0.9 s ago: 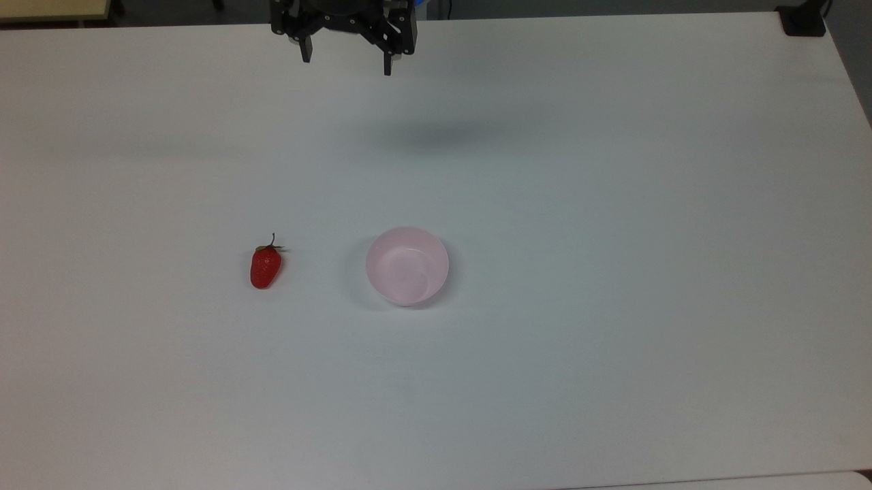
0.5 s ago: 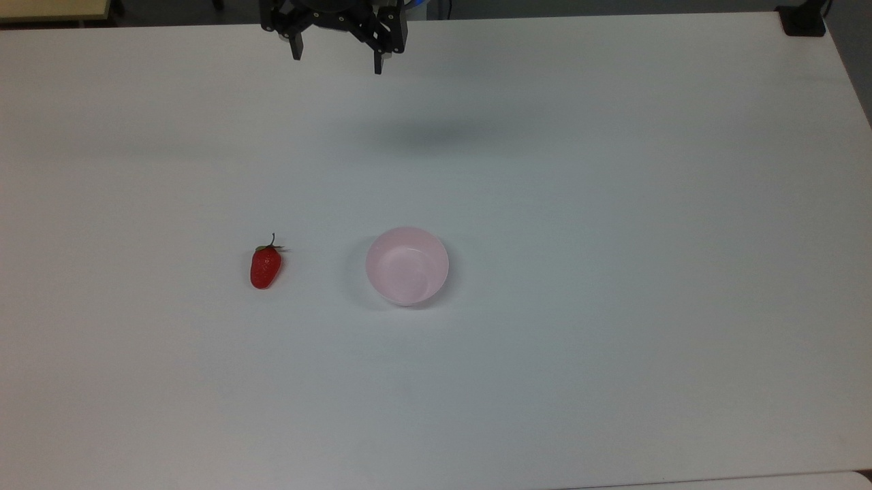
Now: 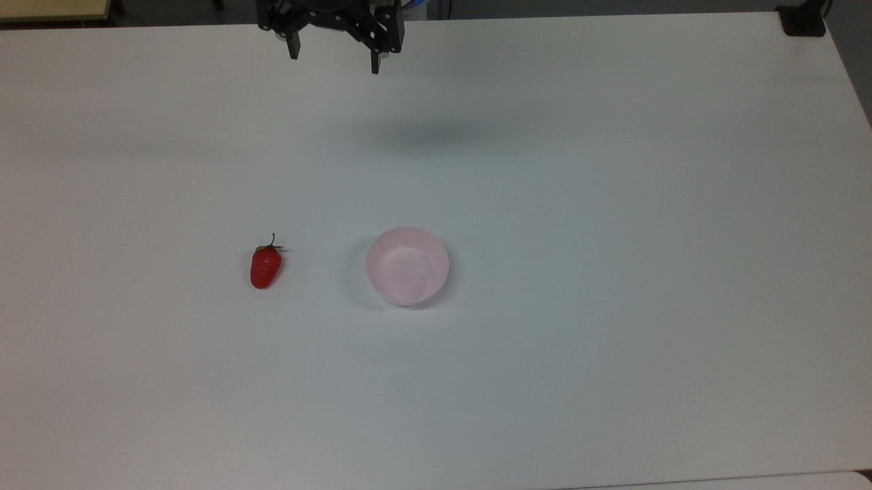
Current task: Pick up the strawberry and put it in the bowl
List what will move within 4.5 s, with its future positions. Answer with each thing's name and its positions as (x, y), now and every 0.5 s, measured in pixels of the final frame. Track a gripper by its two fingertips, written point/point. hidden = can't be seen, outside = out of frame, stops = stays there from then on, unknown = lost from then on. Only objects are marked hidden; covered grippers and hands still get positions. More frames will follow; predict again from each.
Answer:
red strawberry: (267, 264) (267, 264) (267, 264) (267, 264) (267, 264) (261, 267) (305, 244) (369, 241) (397, 263) (400, 278)
gripper: (298, 55)/(371, 67) (272, 56)/(344, 72) (254, 132)/(320, 150) (256, 223)/(307, 243) (246, 248)/(288, 266) (251, 261)/(278, 271) (273, 238)/(302, 246) (368, 235)/(397, 240) (383, 254)/(416, 259) (359, 222)/(423, 233)

